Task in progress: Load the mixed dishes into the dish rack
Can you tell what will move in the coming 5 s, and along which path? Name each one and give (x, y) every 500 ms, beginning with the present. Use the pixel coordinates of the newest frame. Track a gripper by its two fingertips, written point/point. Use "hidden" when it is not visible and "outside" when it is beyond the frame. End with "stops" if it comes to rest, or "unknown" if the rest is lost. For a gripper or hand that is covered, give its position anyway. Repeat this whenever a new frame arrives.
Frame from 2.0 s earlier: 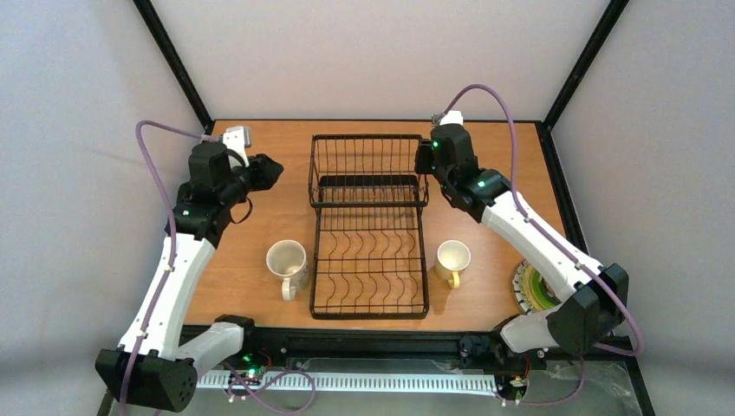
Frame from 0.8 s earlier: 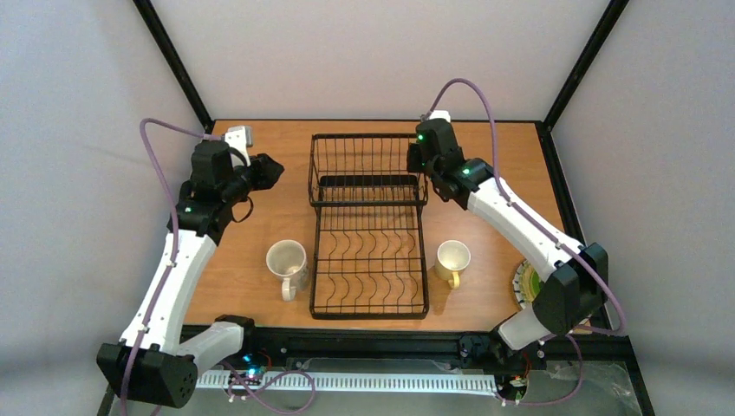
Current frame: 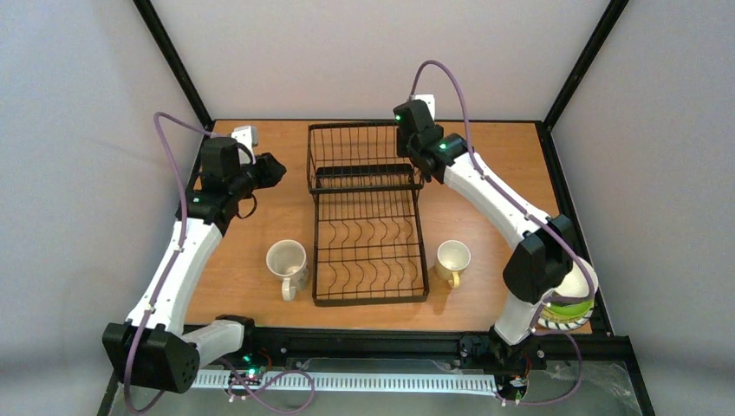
black wire dish rack: (367, 210) (364, 197) (372, 177) (374, 169) stops
left gripper: (285, 168)/(281, 175) (285, 168)/(281, 175) (286, 168)/(282, 175) (290, 167)/(286, 174) (291, 167)/(287, 174) (289, 169)/(286, 175) (286, 175)/(282, 181) (283, 185)/(280, 191) (283, 200)/(279, 206) (284, 219)/(280, 225) (284, 232)/(279, 238)
right gripper: (408, 153)/(416, 155) (407, 140)/(415, 142) (417, 123)/(425, 126) (417, 115)/(425, 118) (415, 113)/(424, 116) (413, 112)/(425, 114) (418, 105)/(428, 109) (425, 97)/(432, 103) (427, 97)/(432, 103) (424, 106)/(428, 114) (433, 151)/(438, 157)

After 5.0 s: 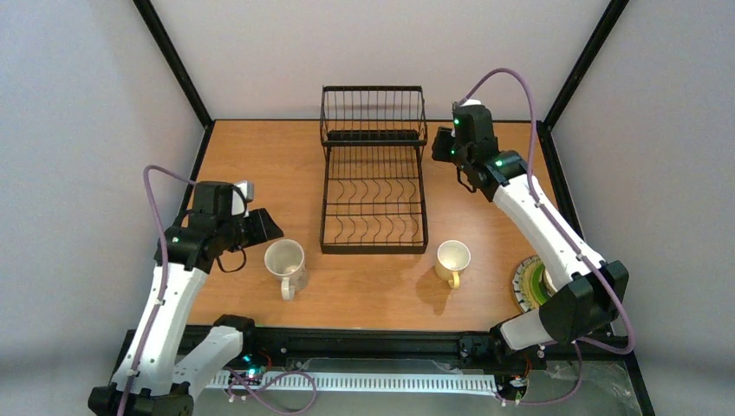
tall cream patterned mug: (286, 267) (286, 267) (288, 266) (291, 266) (294, 263) (297, 259) (299, 256) (298, 254) (297, 249) (303, 232) (317, 214)
left gripper: (284, 232)/(279, 238) (281, 241)/(272, 247) (283, 246)/(273, 251) (284, 250)/(273, 255) (286, 251)/(275, 255) (287, 249)/(277, 254) (287, 249)/(279, 253) (283, 250)/(276, 255) (281, 250)/(276, 254) (287, 235)/(282, 241) (301, 217)/(298, 224)
right gripper: (433, 151)/(438, 157) (439, 162)/(443, 169) (439, 167)/(443, 174) (439, 172)/(443, 179) (440, 173)/(444, 180) (441, 173)/(446, 180) (442, 172)/(446, 180) (440, 172)/(443, 180) (435, 173)/(439, 180) (423, 179)/(427, 185) (407, 194)/(411, 200)

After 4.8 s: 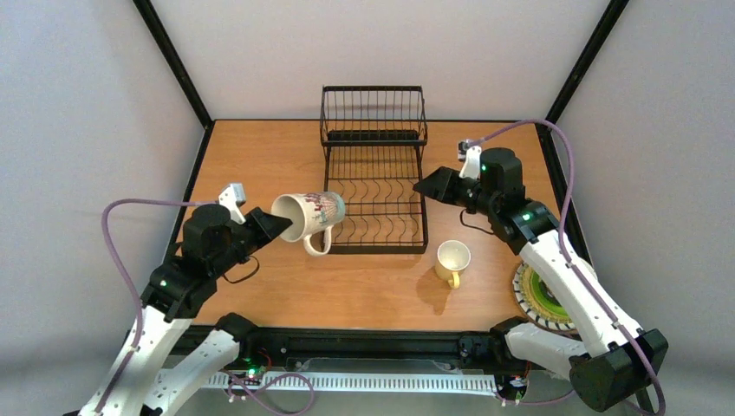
tall cream patterned mug: (309, 217) (330, 209) (342, 200) (355, 191) (366, 183) (373, 179) (377, 175) (377, 169) (374, 168) (371, 171) (365, 183)
left gripper: (293, 221)/(289, 228) (314, 211)/(311, 218) (324, 203)/(322, 210) (335, 195)/(333, 202) (345, 188)/(343, 195) (351, 185)/(350, 192) (355, 182)/(354, 189) (357, 179)/(356, 186) (354, 179)/(354, 186) (350, 182)/(352, 190) (346, 192)/(348, 201)
right gripper: (412, 186)/(416, 192) (400, 206)/(403, 211) (393, 208)/(397, 214) (387, 211)/(391, 216) (381, 211)/(384, 217) (373, 204)/(377, 210) (368, 198)/(372, 203) (368, 192)/(371, 198) (366, 193)/(370, 198) (364, 198)/(368, 203) (361, 210)/(364, 215)

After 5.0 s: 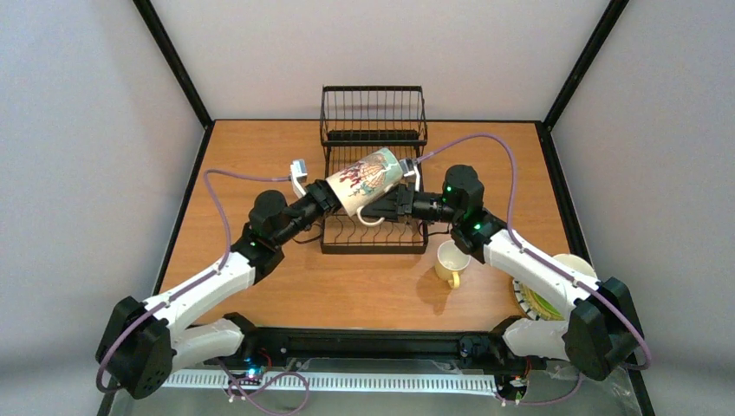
tall cream patterned mug: (365, 183) (363, 180) (359, 171) (362, 171) (365, 179) (362, 183) (361, 187) (357, 190) (350, 188) (344, 180) (345, 172)
left gripper: (346, 192)/(348, 201) (343, 195)/(346, 203) (342, 202)/(341, 208) (333, 217)/(332, 223) (330, 224)/(327, 230) (330, 225)/(327, 231) (329, 227)/(326, 233) (326, 229)/(324, 235) stops
right gripper: (361, 210)/(364, 215) (361, 207)/(364, 211) (357, 199)/(361, 203) (361, 198)/(364, 202) (367, 205)/(371, 208) (366, 208)/(370, 213) (364, 214)/(369, 217) (358, 218)/(363, 221) (350, 216)/(354, 219) (342, 207)/(347, 210) (340, 198)/(346, 201)

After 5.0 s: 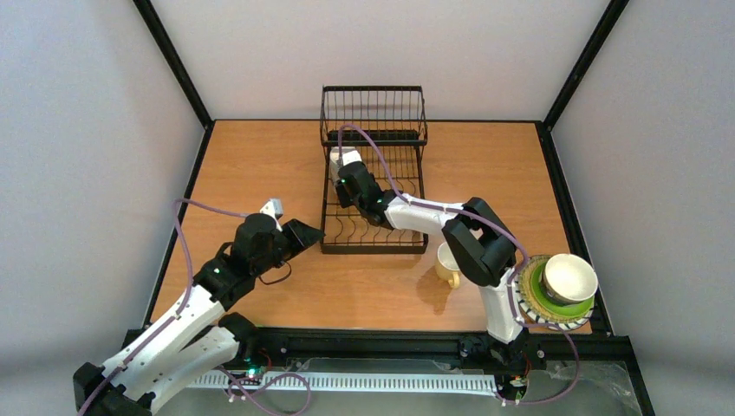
tall cream patterned mug: (345, 172) (345, 172) (345, 172) (345, 172) (345, 172) (346, 171) (346, 167) (345, 163) (344, 157) (343, 151) (343, 149)
left gripper: (325, 232)/(323, 238) (328, 229)/(326, 235) (332, 226)/(328, 233) (339, 217)/(336, 225) (350, 204)/(346, 212) (358, 196)/(354, 203) (363, 190)/(359, 196) (365, 184)/(360, 191) (363, 176)/(359, 183) (362, 168)/(357, 175) (362, 166)/(357, 173)
right gripper: (340, 198)/(346, 201) (346, 195)/(352, 200) (351, 193)/(358, 198) (362, 191)/(368, 197) (375, 189)/(381, 195) (385, 190)/(391, 197) (389, 194)/(395, 201) stops

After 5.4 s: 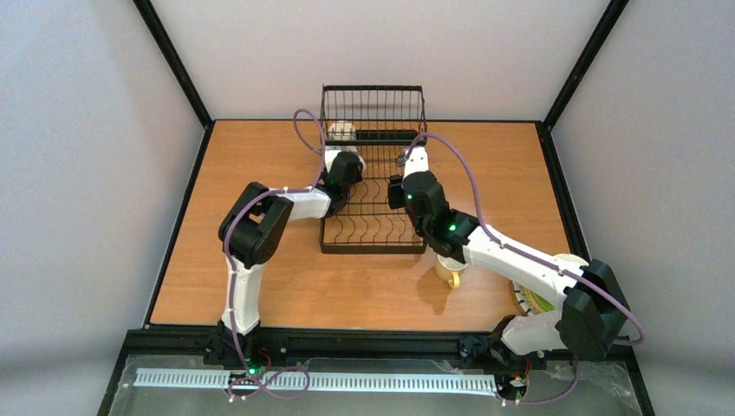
yellow mug: (452, 262) (452, 262) (452, 262) (452, 262) (452, 262) (452, 263) (451, 265) (422, 236) (392, 214) (373, 218) (362, 225)
left gripper: (362, 165)/(357, 172) (363, 171)/(357, 179) (361, 197)/(356, 206) (367, 220)/(362, 228) (370, 229)/(365, 237) (367, 232)/(362, 240) (362, 237)/(357, 245) (369, 242)/(365, 247) (371, 244)/(369, 248) (368, 240)/(365, 245) (369, 238)/(366, 244)
right gripper: (389, 198)/(395, 205) (404, 203)/(411, 209) (418, 221)/(428, 226) (427, 240)/(438, 244) (430, 252)/(442, 253) (432, 258)/(443, 258) (434, 260)/(442, 260) (411, 228)/(417, 231) (387, 203)/(392, 209) (373, 205)/(378, 212) (364, 210)/(369, 217)

